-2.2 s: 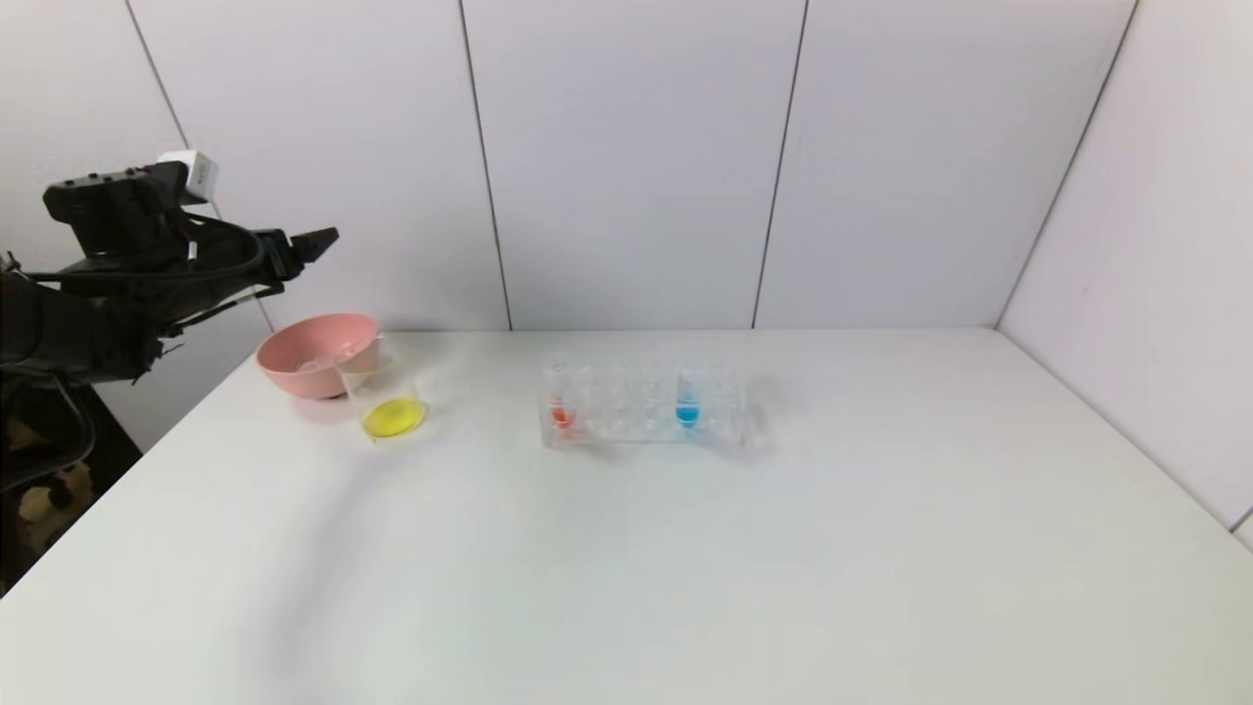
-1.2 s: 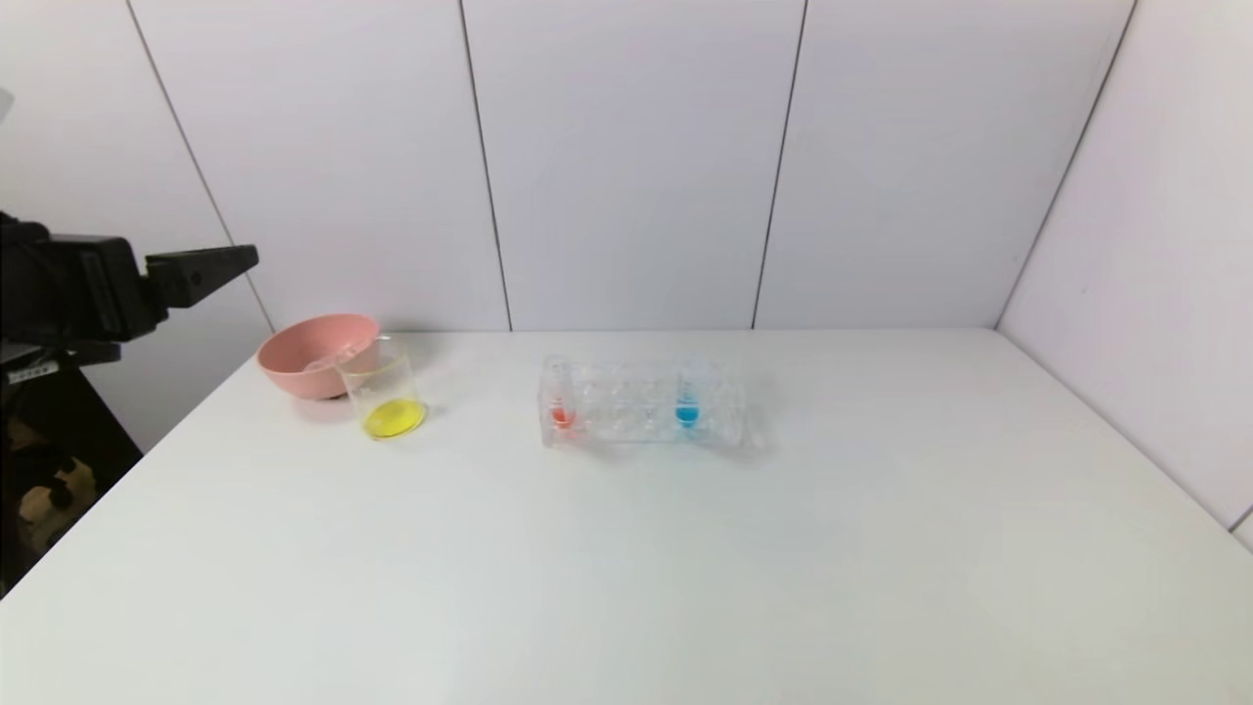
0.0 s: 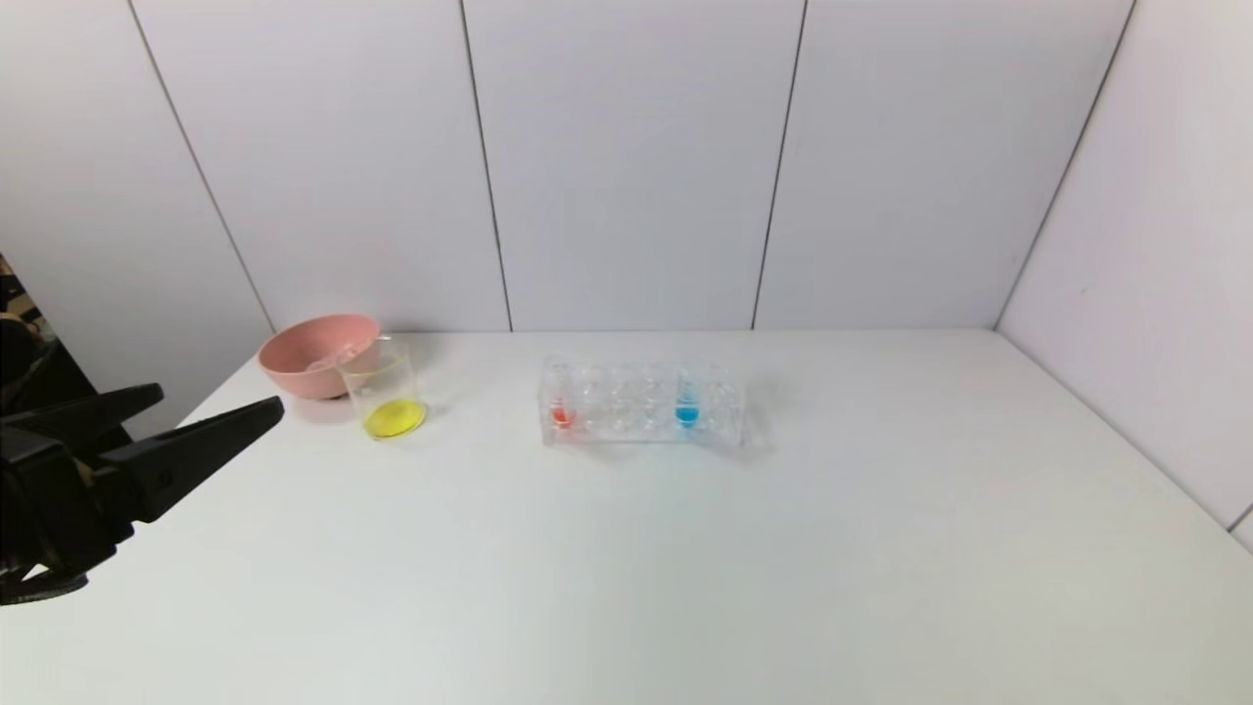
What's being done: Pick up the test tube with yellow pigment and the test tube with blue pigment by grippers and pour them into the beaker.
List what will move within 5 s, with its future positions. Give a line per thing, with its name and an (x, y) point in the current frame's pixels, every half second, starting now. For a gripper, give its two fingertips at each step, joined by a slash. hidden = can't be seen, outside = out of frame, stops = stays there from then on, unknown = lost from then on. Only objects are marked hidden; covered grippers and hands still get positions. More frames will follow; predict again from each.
robot's left gripper: (174, 398)/(277, 411) (340, 367)/(442, 382) (473, 352)/(573, 367) (554, 359)/(646, 373) (601, 377)/(688, 391) (628, 376)/(714, 386) (638, 375)/(720, 382) (645, 372)/(725, 378) (664, 375)/(703, 378) (675, 374)/(694, 375) (676, 365)/(695, 367)

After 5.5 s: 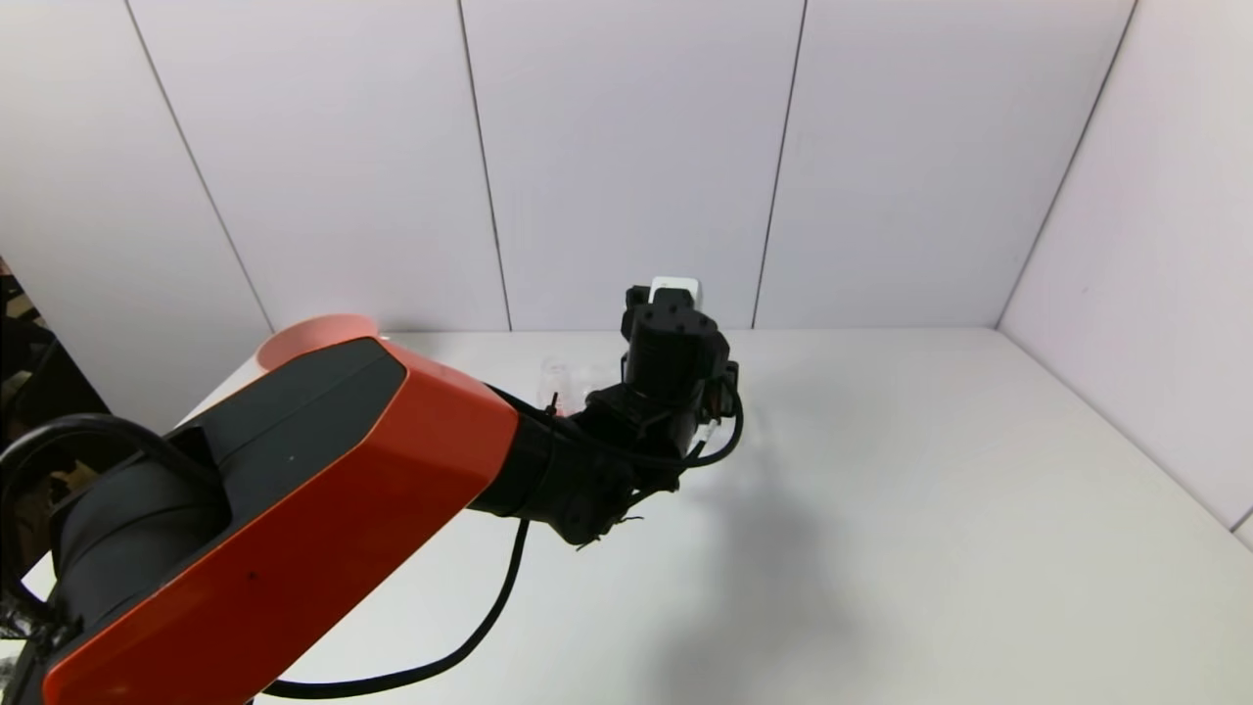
clear test tube with blue pigment: hidden hidden hidden (531, 233) (420, 229) (310, 226) (196, 235) (175, 243) (199, 253) (229, 240) (239, 241)
robot's left gripper: (687, 347)/(707, 348) (690, 313)/(711, 316) (643, 267)/(665, 269) (514, 212)/(537, 212) (400, 211)/(423, 209) (284, 218)/(308, 214) (169, 232)/(195, 228) (164, 237)/(188, 232) (195, 247)/(216, 244) (229, 228)/(246, 230) (245, 228)/(257, 236)

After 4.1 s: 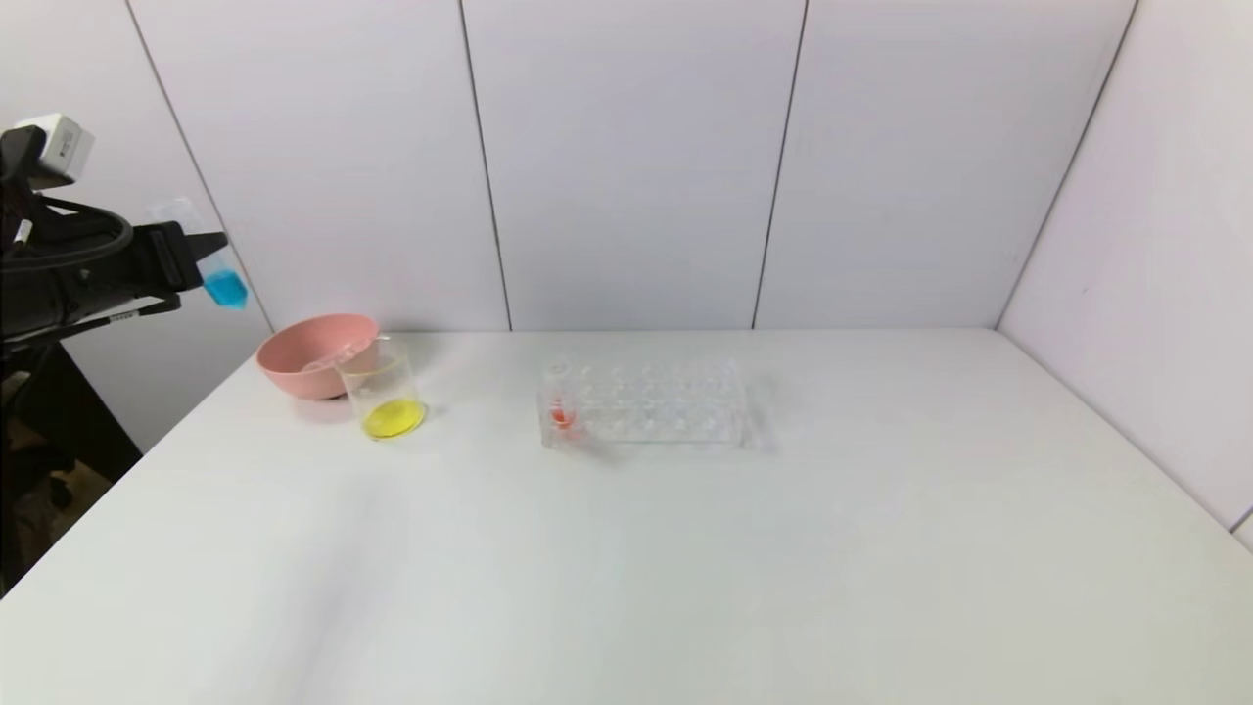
clear test tube with blue pigment: (202, 255) (233, 238) (240, 242) (254, 285) (266, 305) (274, 323) (280, 334) (292, 339) (300, 339) (305, 339) (310, 339)
robot's left gripper: (198, 246)/(219, 244) (233, 228)/(249, 230) (246, 230)/(258, 238) (262, 279)/(268, 292) (276, 297)/(282, 311) (288, 314)/(292, 330) (288, 325)/(291, 341) (305, 329)/(306, 345) (314, 328)/(315, 344) stops

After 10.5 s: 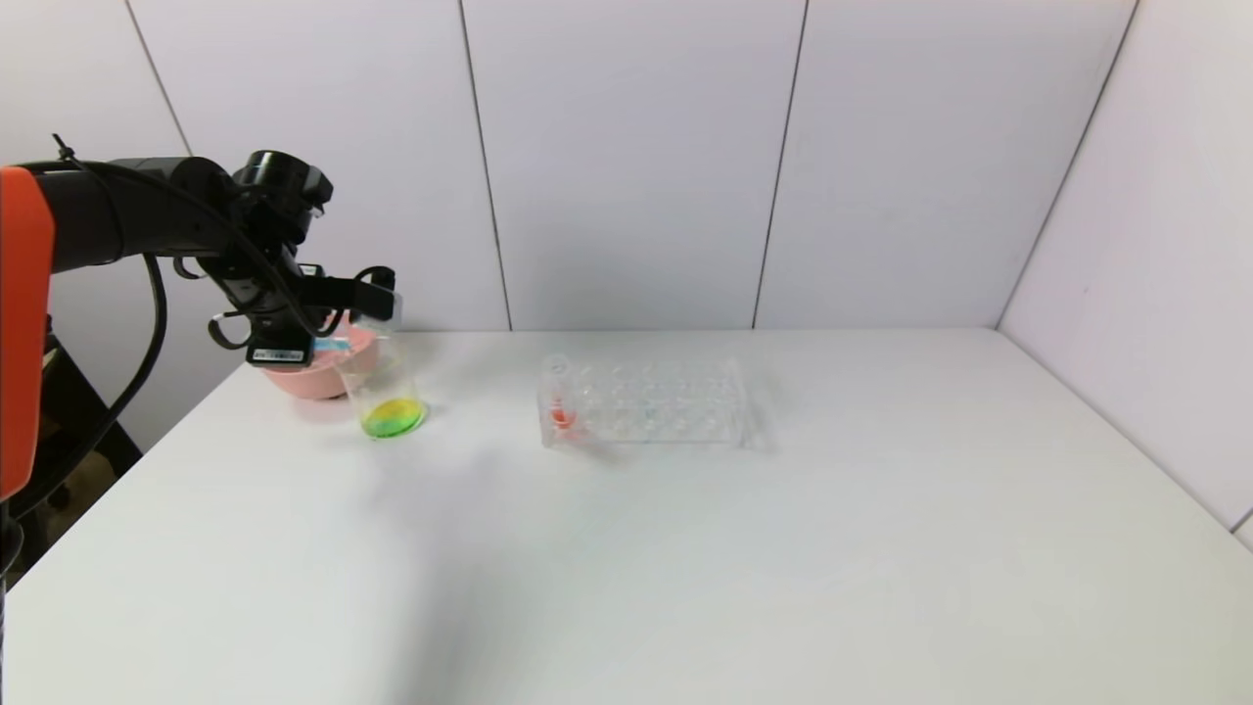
clear test tube with blue pigment: (327, 345) (329, 345) (328, 344) (327, 342) (325, 341) (325, 341) (325, 339) (325, 318) (318, 265) (313, 252) (319, 273)
robot's left gripper: (313, 331)/(310, 349) (313, 330)/(311, 348) (312, 329)/(309, 347) (308, 327)/(306, 345) (306, 326)/(303, 344) (304, 324)/(301, 342) (304, 324)/(300, 342) (308, 312)/(309, 330) (328, 256)/(344, 265) (315, 237)/(333, 239) (309, 260)/(326, 260)

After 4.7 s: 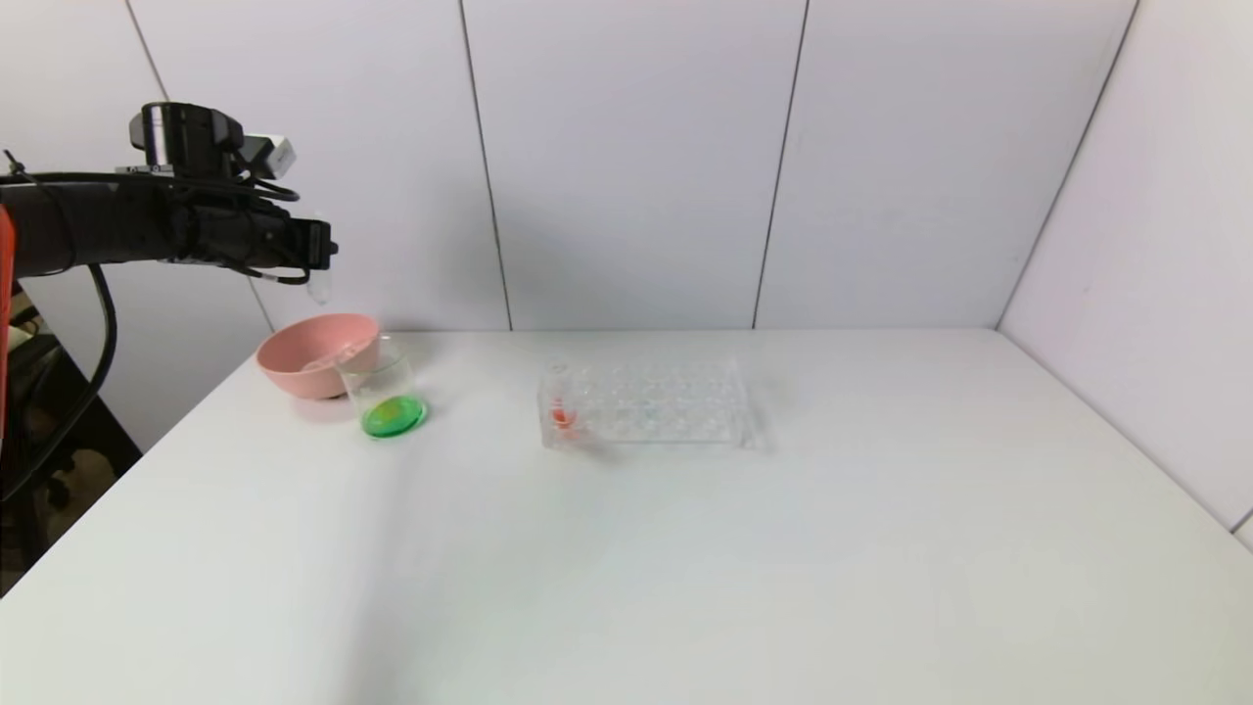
clear test tube with blue pigment: (317, 264) (321, 281) (336, 337) stops
robot's left gripper: (313, 248)/(331, 249) (310, 265)/(328, 263) (289, 266)/(338, 262) (274, 266)/(348, 261) (266, 255)/(342, 251) (242, 217)/(326, 221) (190, 195)/(288, 200) (82, 216)/(207, 223) outside/(68, 370) outside outside

